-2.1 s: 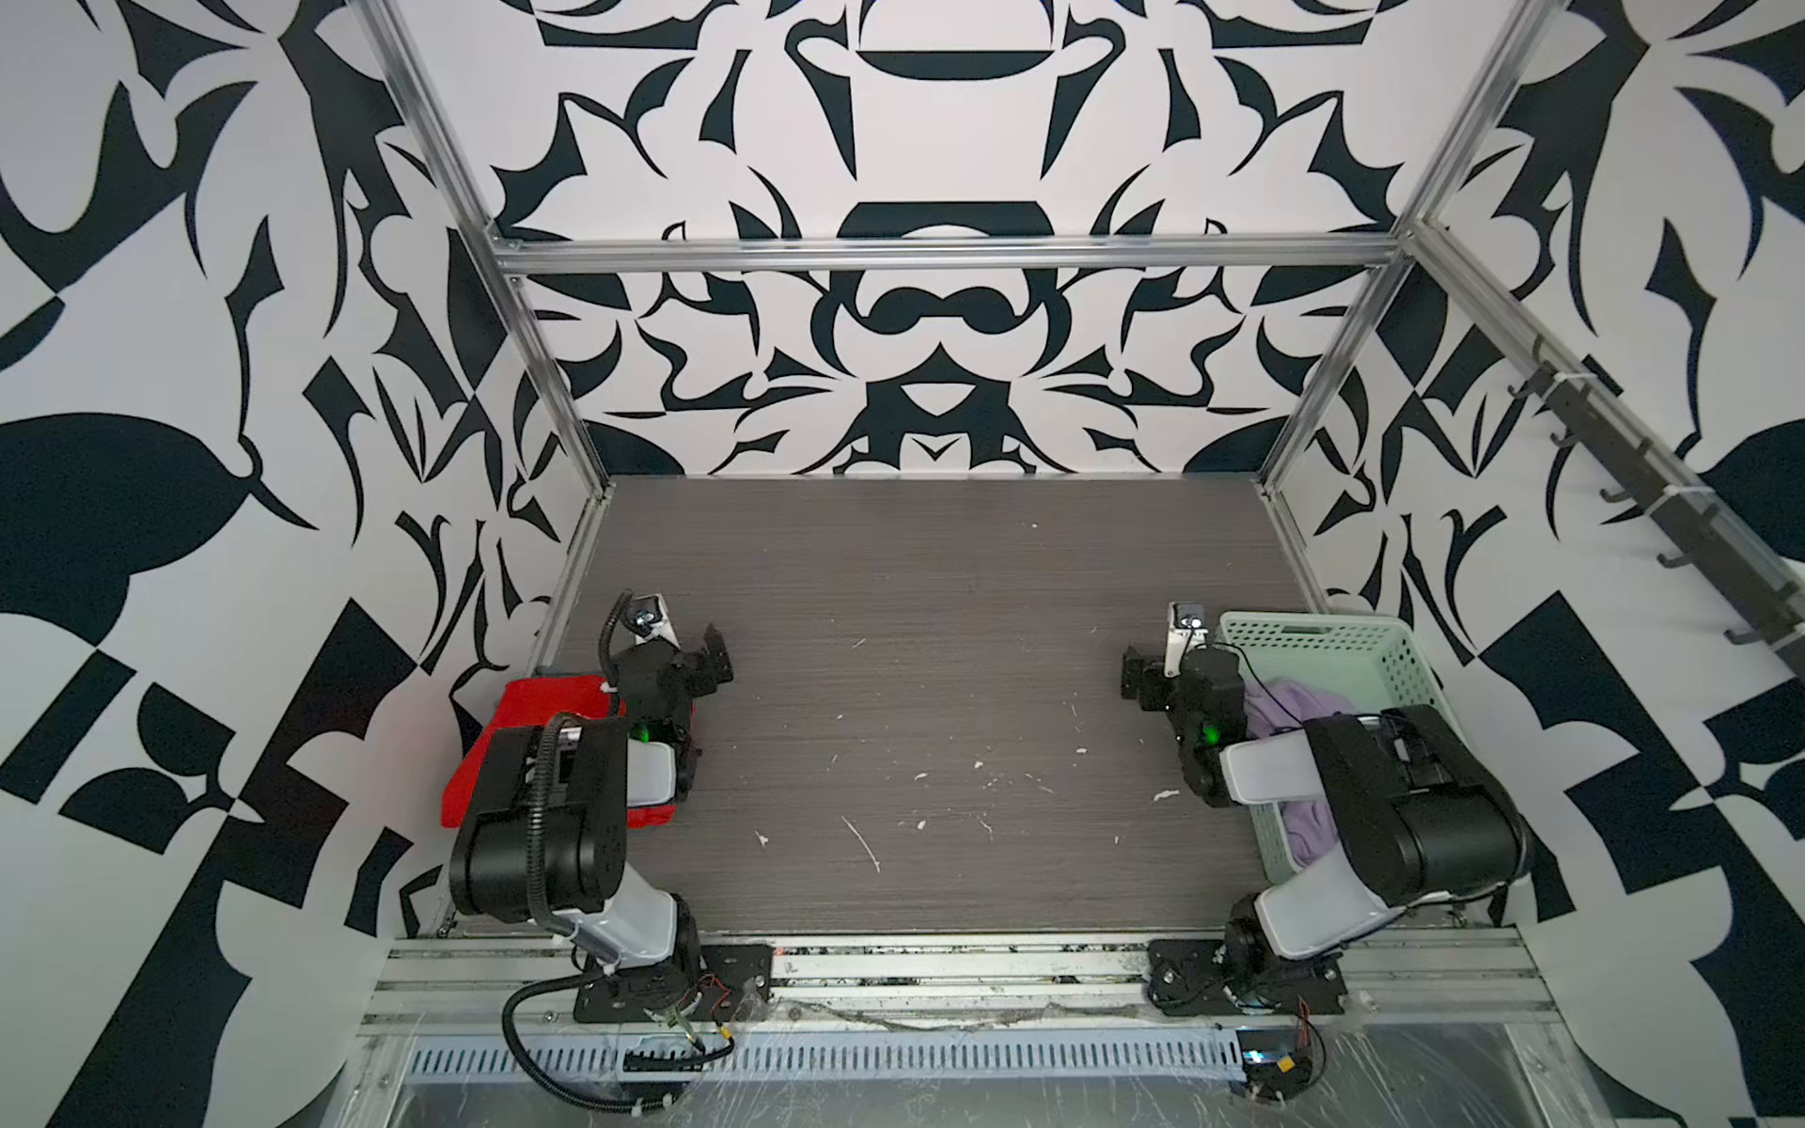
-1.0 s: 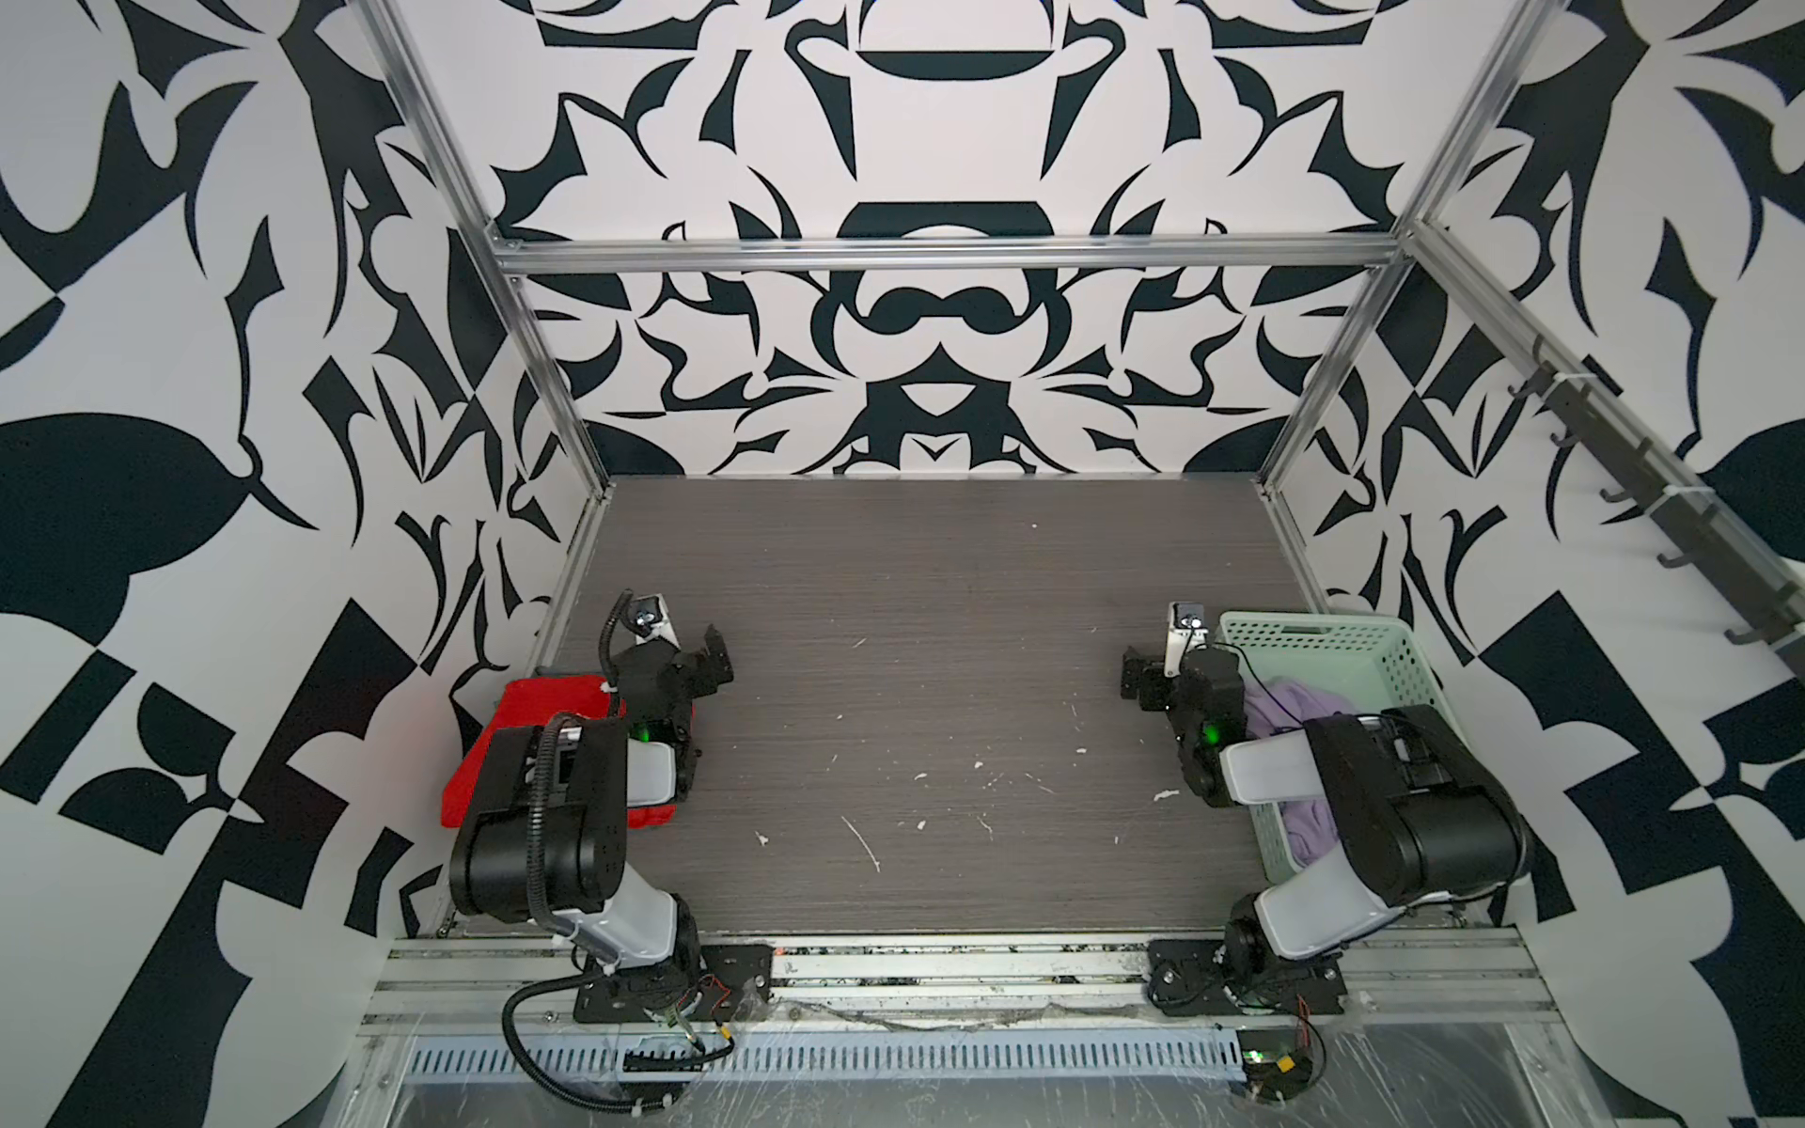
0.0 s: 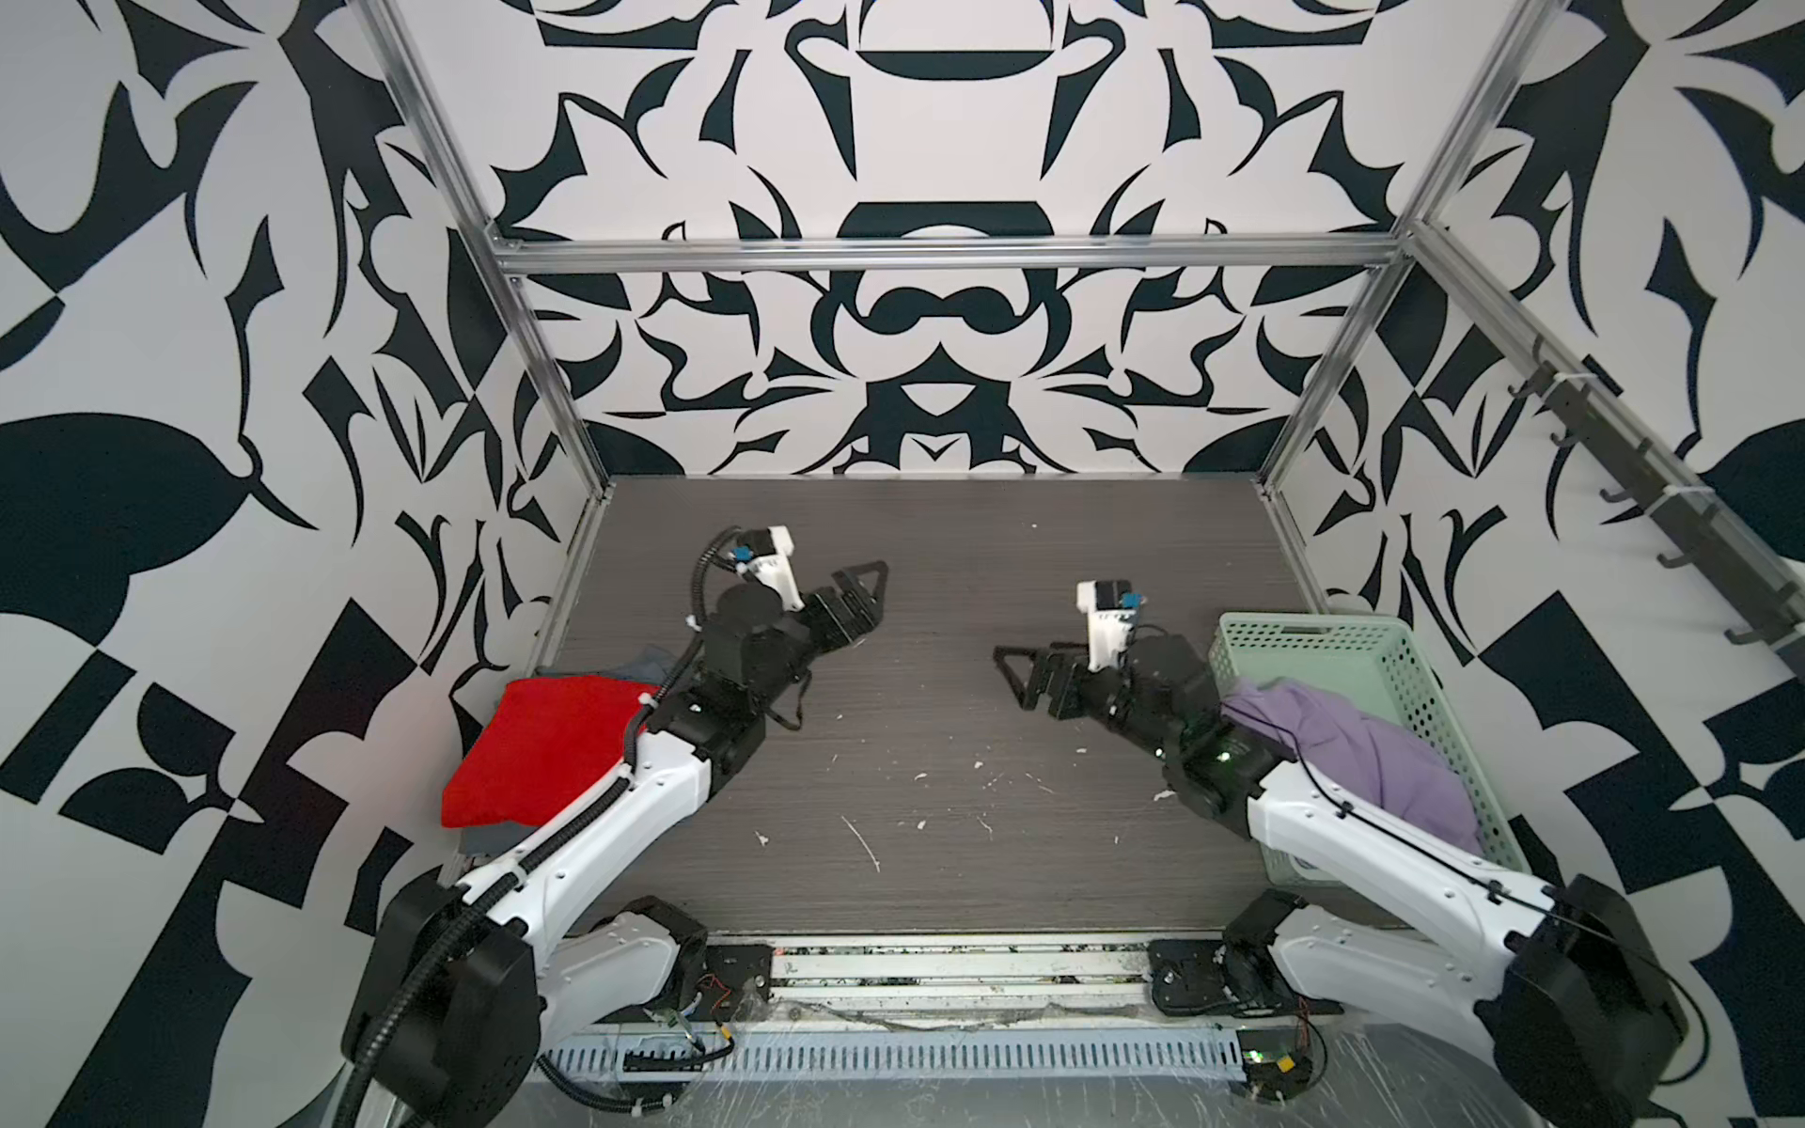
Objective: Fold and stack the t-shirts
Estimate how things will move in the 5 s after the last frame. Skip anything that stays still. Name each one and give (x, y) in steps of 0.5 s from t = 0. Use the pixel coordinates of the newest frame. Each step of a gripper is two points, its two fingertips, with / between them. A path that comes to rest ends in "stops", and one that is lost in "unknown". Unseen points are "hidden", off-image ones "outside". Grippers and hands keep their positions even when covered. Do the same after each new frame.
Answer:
purple t-shirt: (1348, 767) (1348, 767) (1345, 769) (1335, 768) (1320, 746) (1283, 635) (1134, 522) (987, 646) stops
left gripper: (883, 564)/(843, 570) (947, 565)/(908, 571) (1006, 577)/(975, 574) (1046, 599)/(1020, 588) (1046, 591)/(1018, 580) (1023, 572)/(994, 566) (922, 525)/(892, 530) (862, 546)/(836, 553) (946, 646)/(926, 635) (976, 754)/(955, 743) (970, 758)/(956, 751)
right gripper: (996, 651)/(1032, 651) (1079, 640)/(1110, 622) (1228, 669)/(1255, 642) (1283, 717)/(1303, 702) (1285, 703)/(1296, 694) (1302, 585)/(1310, 574) (1175, 440)/(1188, 425) (1054, 534)/(1082, 503) (1069, 597)/(1097, 570) (1045, 669)/(1068, 643) (1032, 683)/(1052, 662)

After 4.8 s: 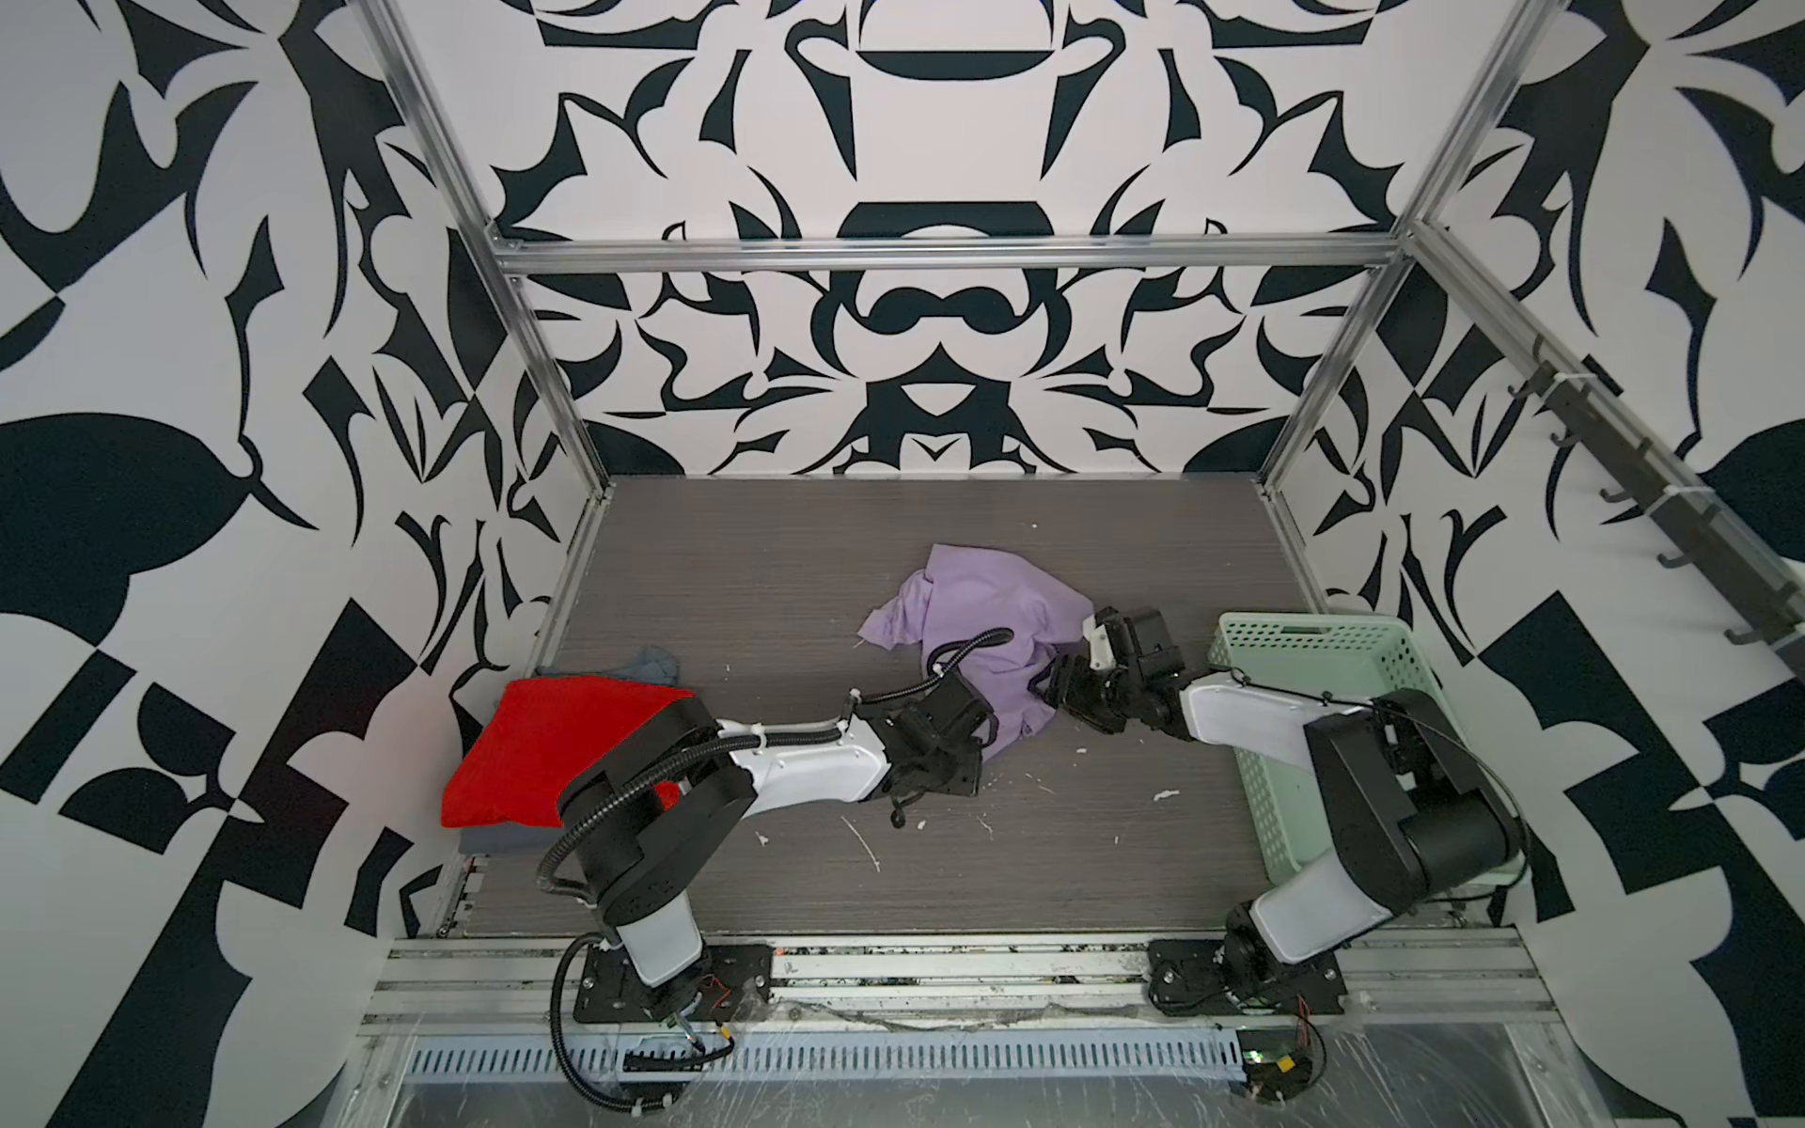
purple t-shirt: (987, 646) (984, 634) (1012, 592) (1053, 586) (1129, 495) (1066, 527) (936, 660) (911, 688) (911, 688) (919, 686) (932, 683)
left gripper: (976, 767)/(959, 759) (959, 739)/(951, 736) (946, 553)/(936, 548) (1008, 483)/(999, 476) (1050, 464)/(1043, 455) (964, 524)/(956, 519) (799, 662)/(785, 653) (820, 713)/(797, 694) (892, 703)/(871, 688) (889, 666)/(872, 655) (856, 619)/(844, 609)
right gripper: (1029, 688)/(1055, 660) (1038, 674)/(1046, 666) (1093, 513)/(1099, 505) (1139, 418)/(1145, 410) (1177, 277)/(1186, 268) (1026, 311)/(1034, 302) (922, 447)/(934, 431) (959, 536)/(971, 514) (981, 622)/(990, 603) (1012, 658)/(1020, 642) (1055, 672)/(1061, 658)

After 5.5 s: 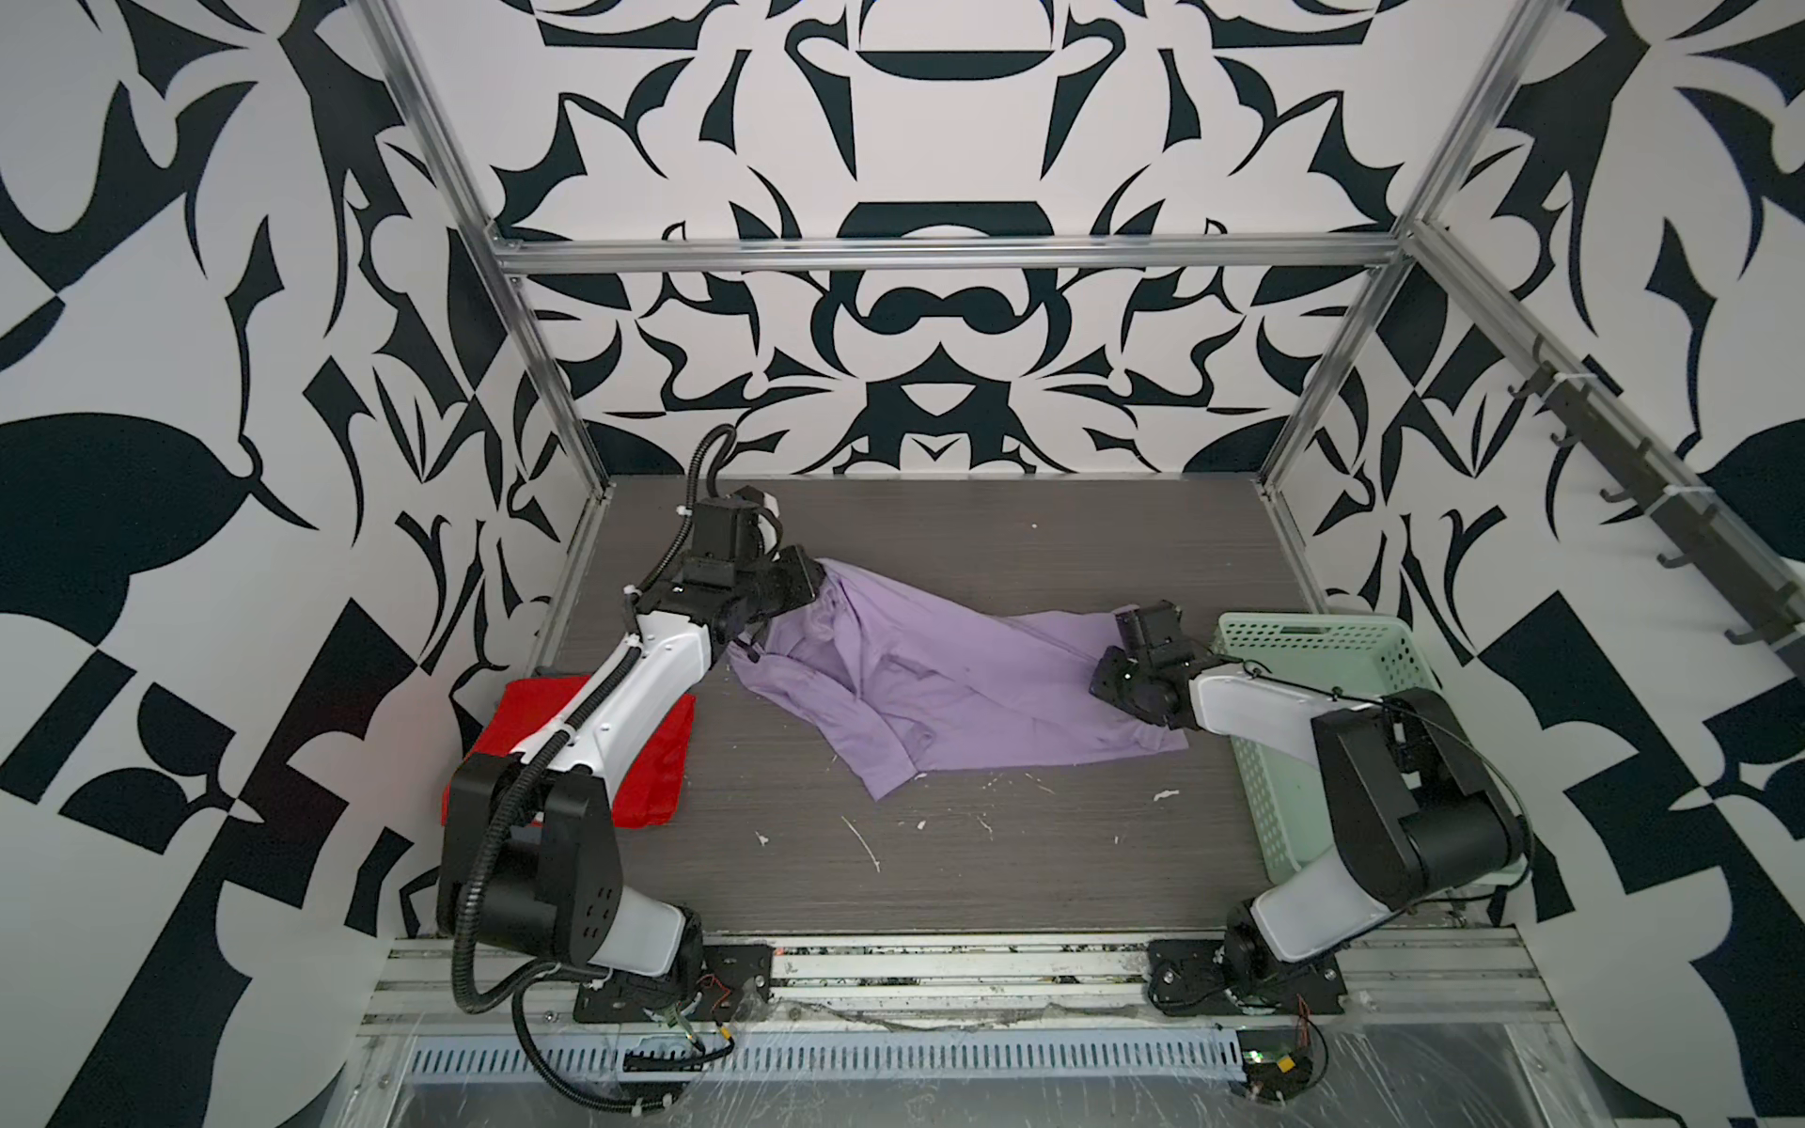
left gripper: (823, 572)/(815, 564) (812, 604)/(793, 580) (824, 634)/(808, 613) (836, 664)/(822, 646) (843, 667)/(831, 652) (851, 675)/(842, 666) (847, 623)/(838, 615) (790, 664)/(777, 638) (776, 733)/(764, 694) (804, 761)/(793, 731) (812, 755)/(804, 744)
right gripper: (1097, 685)/(1103, 674) (1101, 696)/(1109, 679) (1111, 712)/(1122, 687) (1122, 728)/(1135, 694) (1123, 731)/(1137, 694) (1127, 723)/(1137, 703) (1133, 693)/(1139, 681) (1137, 700)/(1143, 689) (1139, 713)/(1145, 702) stops

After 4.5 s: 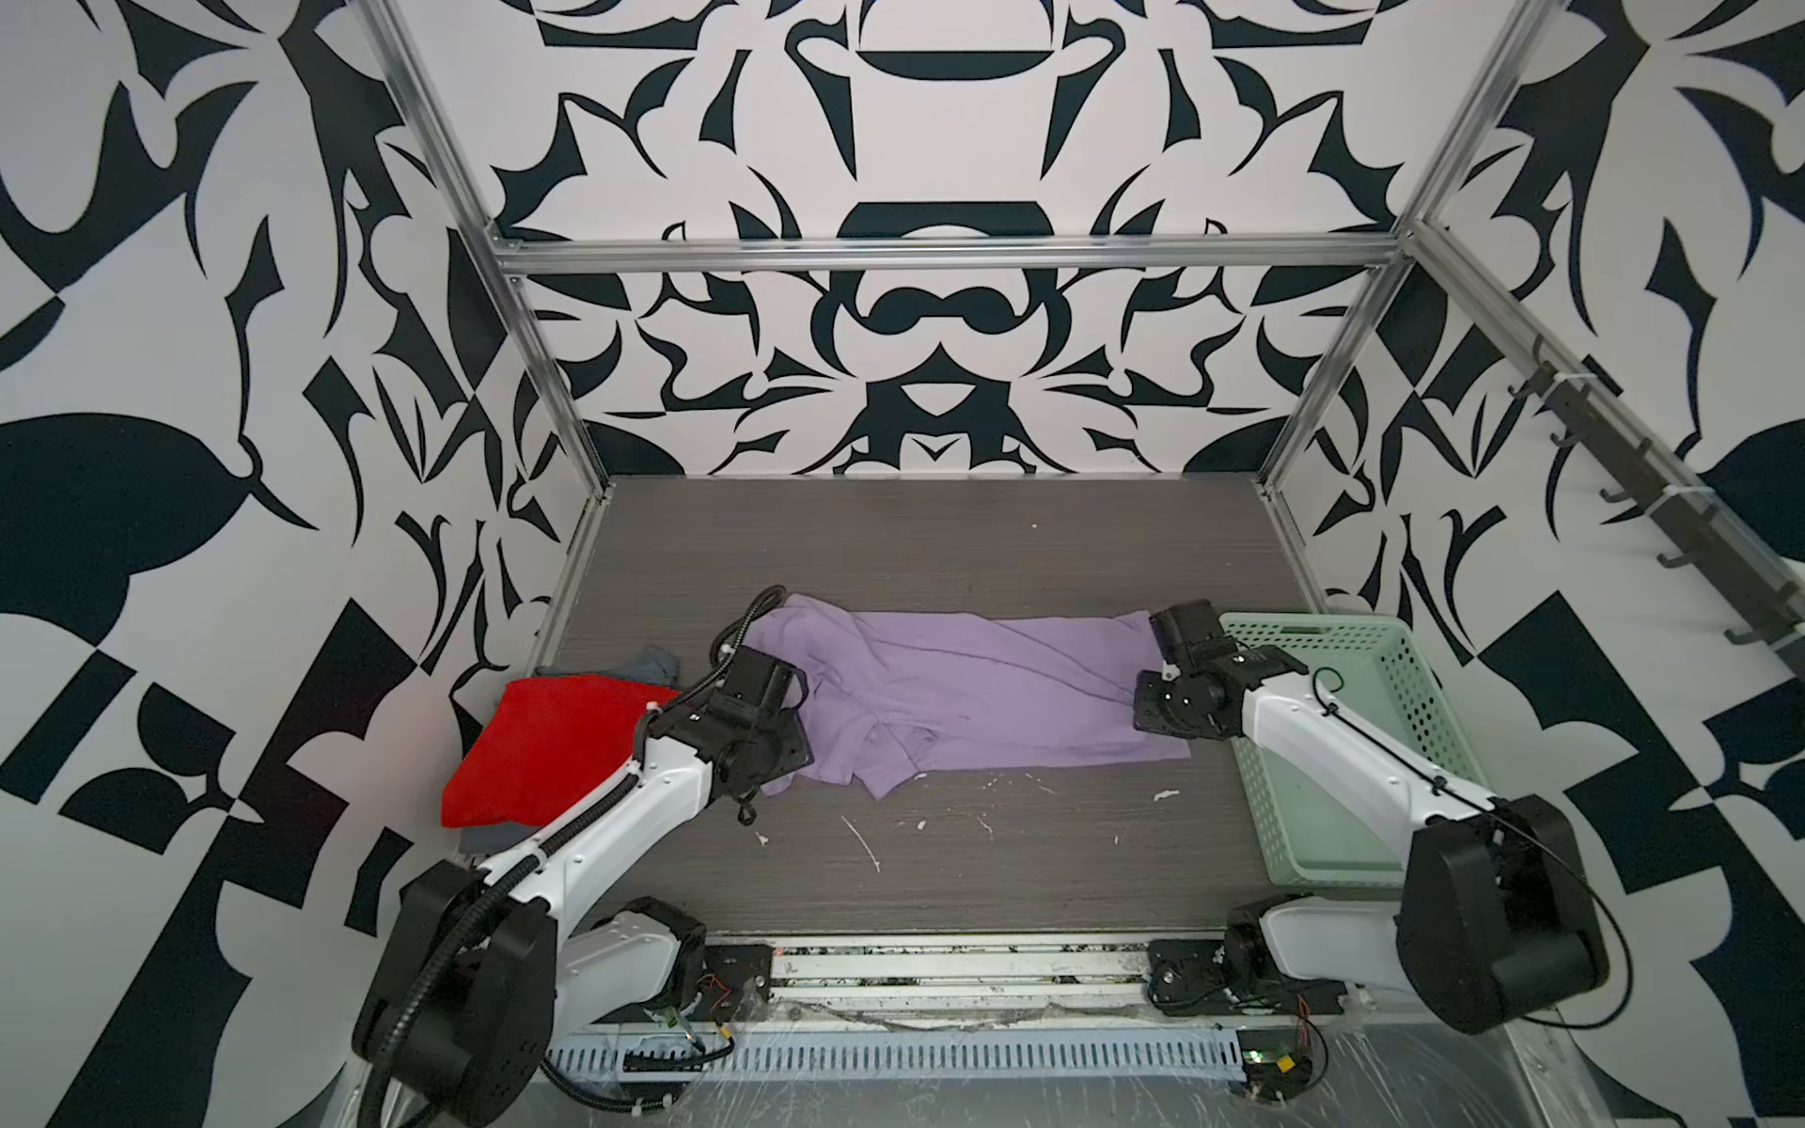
left gripper: (804, 761)/(793, 730) (812, 756)/(804, 744) (810, 750)/(801, 734) (812, 758)/(804, 746) (802, 722)/(796, 710) (739, 680)/(730, 668) (748, 681)/(738, 662) (756, 691)/(742, 660) (750, 722)/(736, 697) (745, 711)/(739, 702) (735, 694)/(730, 686)

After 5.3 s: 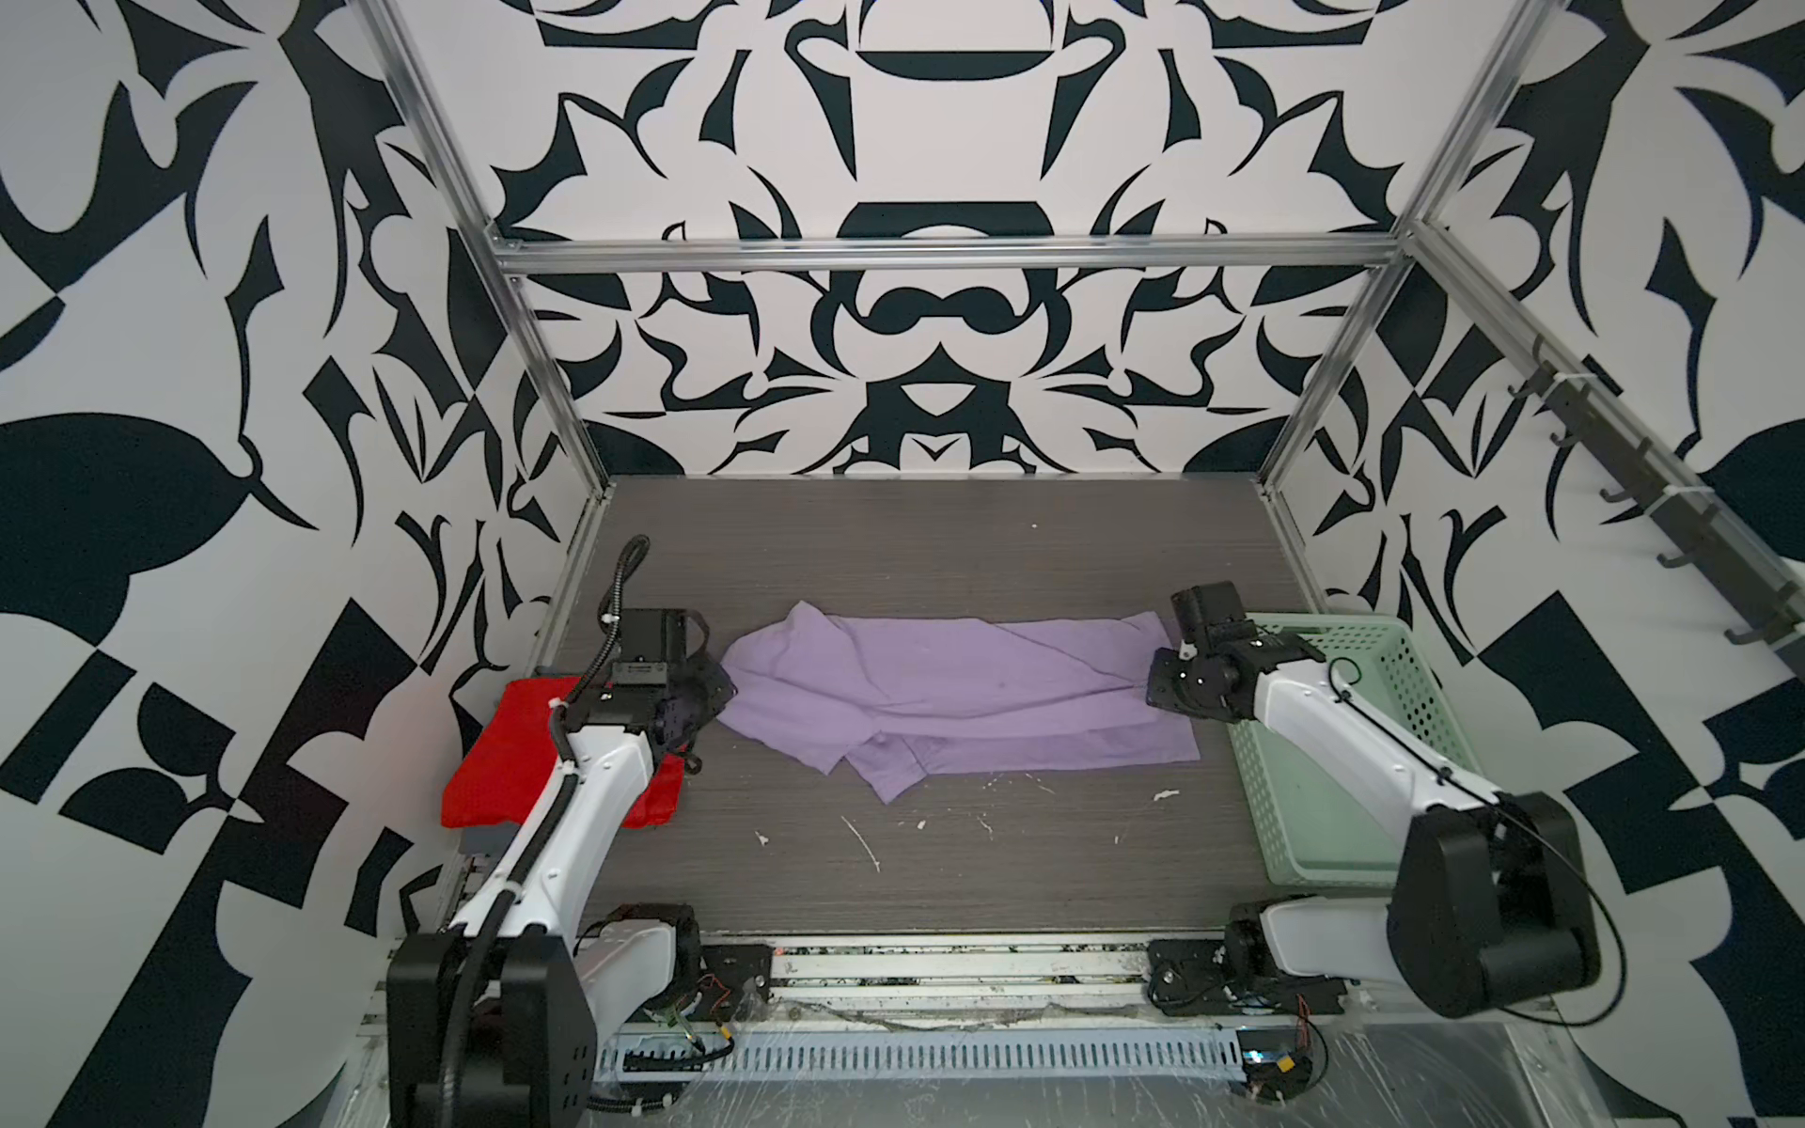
purple t-shirt: (948, 697) (926, 626) (860, 493) (879, 555) (896, 629) (897, 641) (905, 638) (905, 649) (903, 672) (903, 662) (905, 640)
left gripper: (730, 685)/(725, 677) (639, 497)/(630, 488) (496, 262)/(482, 259) (327, 263)/(307, 260) (562, 303)/(551, 298) (685, 366)/(676, 359) (730, 438)/(722, 430) (716, 487)/(699, 458) (735, 607)/(715, 568) (734, 542)/(726, 533) (737, 454)/(718, 439)
right gripper: (1148, 688)/(1154, 677) (1228, 516)/(1235, 504) (1357, 305)/(1368, 299) (1508, 278)/(1525, 273) (1269, 377)/(1280, 370) (1140, 446)/(1148, 438) (1087, 493)/(1095, 485) (1109, 531)/(1122, 494) (1111, 596)/(1117, 557) (1110, 553)/(1117, 540) (1103, 502)/(1113, 483)

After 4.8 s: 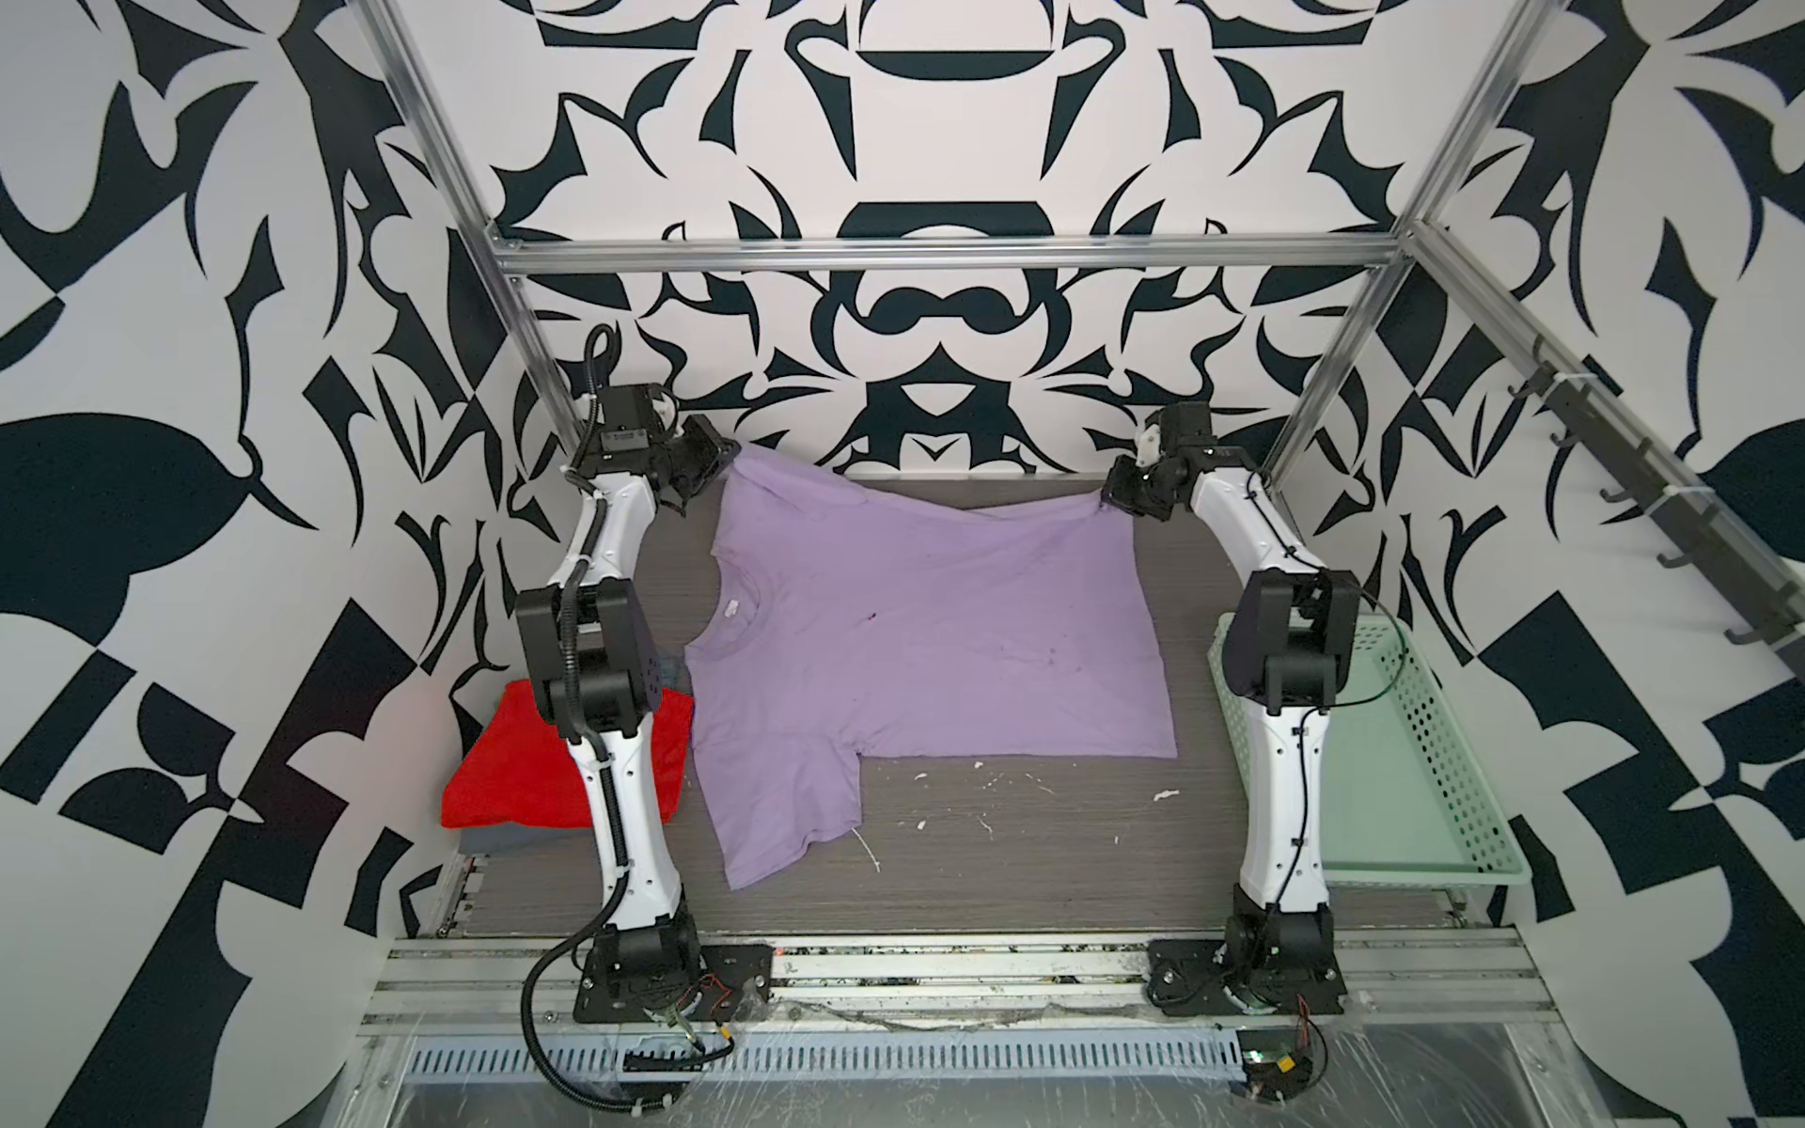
left gripper: (736, 448)/(728, 443) (739, 465)/(699, 431) (726, 527)/(698, 497) (719, 598)/(694, 558) (707, 580)/(678, 548) (758, 554)/(729, 526) (794, 553)/(767, 527) (788, 539)/(774, 526) (789, 512)/(772, 499) (756, 479)/(725, 457) (798, 730)/(776, 697)
right gripper: (1103, 496)/(1111, 485) (1103, 513)/(1117, 479) (1111, 542)/(1124, 503) (1108, 572)/(1120, 536) (1123, 568)/(1134, 532) (1094, 550)/(1107, 512) (1075, 552)/(1088, 518) (1083, 540)/(1091, 524) (1091, 511)/(1102, 493) (1131, 499)/(1156, 460) (1137, 666)/(1162, 623)

